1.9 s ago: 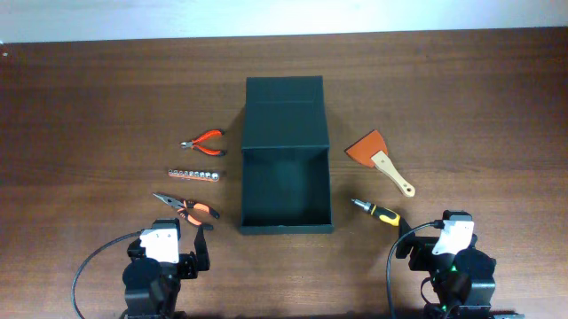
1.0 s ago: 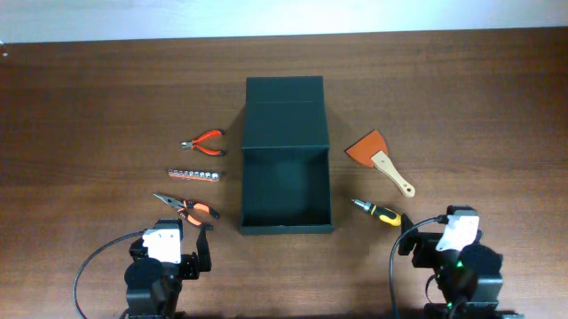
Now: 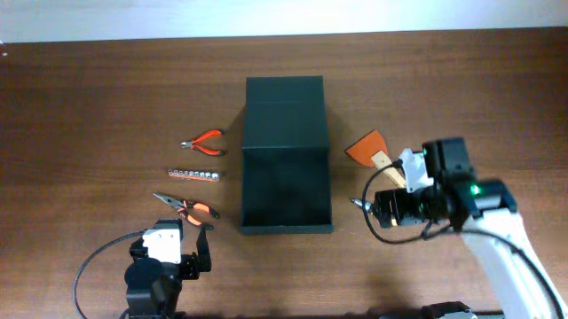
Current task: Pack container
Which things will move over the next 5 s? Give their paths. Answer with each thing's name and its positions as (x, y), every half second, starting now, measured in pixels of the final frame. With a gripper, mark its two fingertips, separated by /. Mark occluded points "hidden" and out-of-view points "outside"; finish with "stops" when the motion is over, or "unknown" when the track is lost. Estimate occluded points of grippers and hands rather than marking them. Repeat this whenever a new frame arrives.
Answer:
yellow and black screwdriver: (377, 212) (377, 212) (377, 212) (377, 212) (380, 212) (371, 208) (341, 196) (312, 184) (300, 185) (299, 194) (300, 201)
robot's right gripper: (374, 209)/(414, 202) (367, 201)/(405, 193) (369, 219)/(405, 207) (367, 222)/(396, 211) (376, 215)/(388, 211) (381, 222)/(390, 219) (379, 182)/(387, 180) (312, 173)/(318, 168) (295, 191)/(300, 185) (292, 198)/(297, 192) (287, 208)/(303, 189)

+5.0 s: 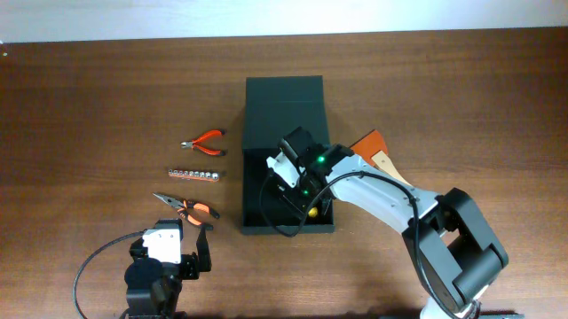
orange scraper with wooden handle: (380, 162) hidden (380, 162) (380, 162) (380, 162) (380, 162) (380, 162) (384, 160) (387, 156) (386, 145) (414, 157)
robot's right gripper: (287, 208)/(303, 189) (322, 182)/(352, 155) (384, 168)/(422, 145) (372, 180)/(403, 160) (384, 179)/(415, 165) (382, 180)/(412, 168) (387, 178)/(417, 168) (392, 183)/(410, 176) (395, 185)/(400, 183) (397, 154)/(400, 153) (378, 124)/(380, 123)

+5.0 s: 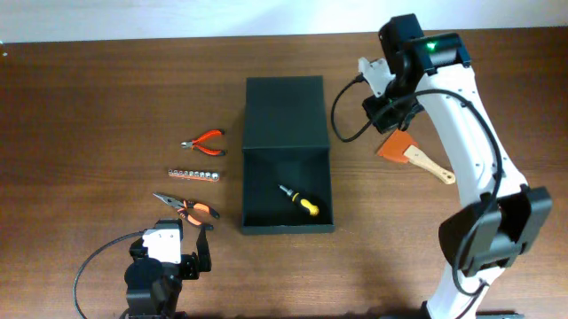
orange scraper with wooden handle: (414, 157) (414, 157) (414, 157) (414, 157) (414, 157) (410, 160) (408, 164) (389, 148) (322, 132) (294, 158) (288, 183)
robot's right gripper: (378, 124)/(380, 123) (411, 128)/(442, 113) (416, 170)/(444, 158) (419, 176)/(448, 161) (419, 180)/(443, 167) (414, 182)/(426, 178) (416, 186)/(419, 185) (409, 157)/(412, 156) (344, 145)/(346, 143) (301, 185)/(302, 183) (309, 206)/(310, 205)

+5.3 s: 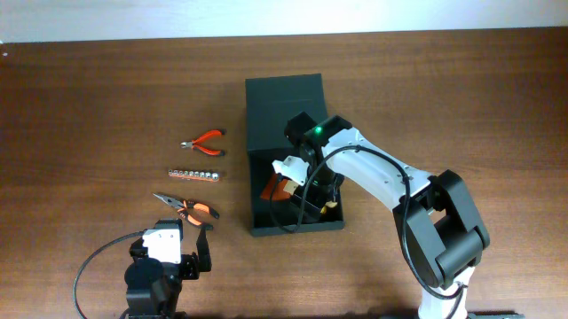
robot's left gripper: (156, 229)/(202, 229) (156, 229)/(202, 229) (156, 229)/(202, 229) (156, 229)/(202, 229) (156, 229)/(202, 229) (160, 203)/(207, 204) (164, 228)/(198, 196) (180, 245)/(201, 212) (185, 241)/(204, 210) (187, 237)/(203, 212) (190, 235)/(204, 213)
robot's right gripper: (303, 220)/(319, 198) (293, 184)/(318, 143) (371, 260)/(406, 211) (380, 280)/(416, 235) stops

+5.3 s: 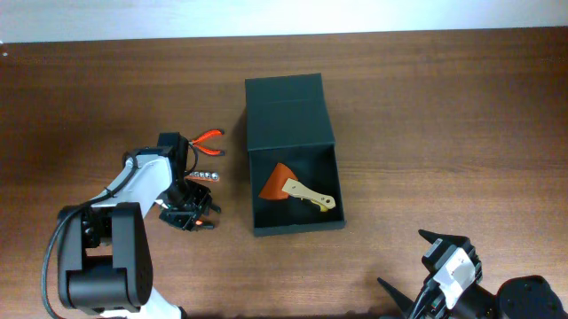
orange and black long-nose pliers: (188, 209) (192, 204) (208, 195) (242, 181) (267, 173) (282, 175) (290, 173) (290, 168) stops
robot's left gripper: (193, 227)/(202, 214) (199, 213)/(201, 208) (198, 211)/(200, 208) (221, 186)/(223, 183) (295, 181)/(297, 178) (298, 195)/(300, 191) (288, 198)/(304, 173) (181, 202)/(196, 156) (183, 192)/(191, 153) (193, 198)/(200, 162) (200, 196)/(205, 176)

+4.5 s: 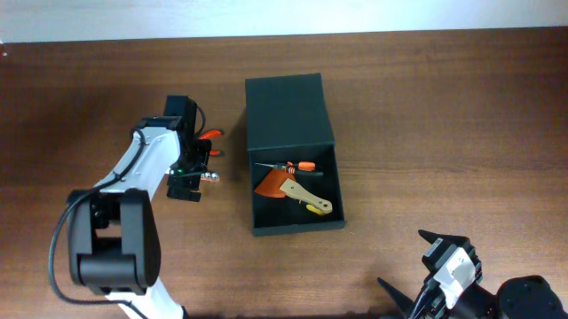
rail of chrome sockets: (193, 175) (193, 176) (192, 183) (193, 175) (240, 169) (277, 185) (290, 198) (285, 208) (281, 214) stops
robot's left gripper: (193, 198)/(200, 162) (200, 196)/(205, 176) (203, 189)/(204, 184) (206, 176)/(208, 171) (276, 175)/(279, 170) (304, 191)/(306, 186) (301, 207)/(308, 194) (271, 183)/(280, 161) (189, 149)/(206, 115) (196, 162)/(212, 134) (200, 161)/(215, 136)

